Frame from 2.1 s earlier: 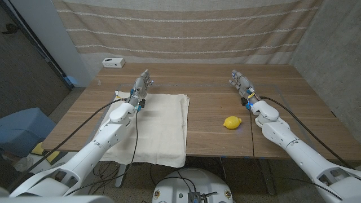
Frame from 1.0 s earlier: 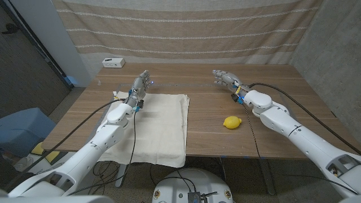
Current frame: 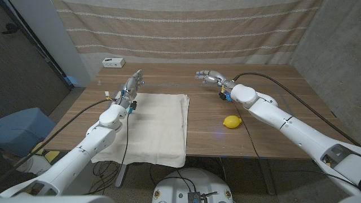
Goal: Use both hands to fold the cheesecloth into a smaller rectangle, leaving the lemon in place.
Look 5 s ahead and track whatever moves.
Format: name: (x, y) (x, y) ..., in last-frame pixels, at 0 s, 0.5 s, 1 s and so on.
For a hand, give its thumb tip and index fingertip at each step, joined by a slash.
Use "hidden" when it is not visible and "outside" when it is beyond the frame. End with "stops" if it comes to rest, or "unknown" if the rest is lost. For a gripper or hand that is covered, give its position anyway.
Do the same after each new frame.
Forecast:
left hand: (143, 83)/(140, 70) (135, 84)/(135, 72) (126, 85)/(129, 73) (123, 80)/(119, 75) (119, 82)/(112, 78) (119, 85)/(110, 79) (120, 86)/(111, 79) (122, 88)/(115, 81) (126, 92)/(119, 83) (127, 97)/(122, 89) (127, 97)/(123, 93)
right hand: (202, 82)/(196, 76) (196, 83)/(190, 78) (186, 85)/(185, 79) (181, 90)/(182, 83) (178, 95)/(179, 86) (177, 99)/(178, 89) (175, 103)/(176, 93) (174, 105)/(176, 94) (176, 105)/(177, 97) stops

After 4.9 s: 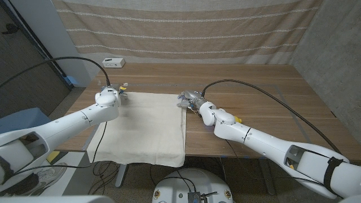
cream cheesecloth: (144, 129) (142, 128) (142, 128) (142, 128) (144, 127) (148, 126) (153, 127) (156, 128) stops
left hand: (127, 98)/(122, 93) (127, 95)/(124, 92) (130, 93)/(127, 91) (134, 89)/(134, 87) (143, 83)/(143, 81) (153, 80)/(154, 77) (163, 79)/(165, 76) (172, 81)/(174, 78) (179, 86)/(180, 84) (184, 91)/(186, 88) (183, 91)/(184, 87)
right hand: (177, 105)/(178, 98) (178, 104)/(179, 98) (180, 104)/(180, 98) (180, 105)/(181, 98) (179, 105)/(180, 99) (179, 105)/(179, 99) (180, 106)/(180, 100) (180, 107)/(180, 101) (182, 107)/(181, 100) (183, 106)/(183, 98) (187, 100)/(186, 91)

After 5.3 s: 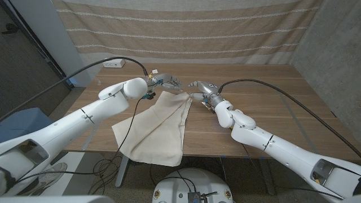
left hand: (180, 89)/(182, 85) (169, 94)/(167, 87) (155, 102)/(150, 95) (146, 108)/(138, 101) (137, 113)/(129, 105) (130, 120)/(117, 111) (124, 124)/(112, 115) (120, 126)/(111, 119) (122, 124)/(116, 119) (126, 116)/(124, 113) (133, 109)/(136, 105)

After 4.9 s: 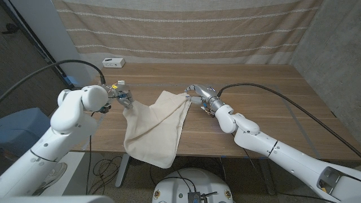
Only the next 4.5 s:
cream cheesecloth: (156, 127) (160, 130) (166, 131) (172, 133) (175, 133) stops
left hand: (130, 108)/(133, 104) (147, 113)/(150, 109) (166, 122)/(170, 117) (174, 127)/(179, 123) (178, 129)/(186, 125) (179, 112)/(184, 107) (174, 95)/(177, 86) (165, 82)/(166, 73) (159, 76)/(160, 68) (157, 72)/(157, 65)
right hand: (186, 98)/(185, 91) (187, 97)/(185, 90) (187, 98)/(186, 90) (187, 98)/(186, 89) (183, 97)/(185, 86) (183, 92)/(185, 83) (186, 87)/(187, 78) (190, 81)/(191, 73) (197, 75)/(198, 69) (204, 70)/(205, 66)

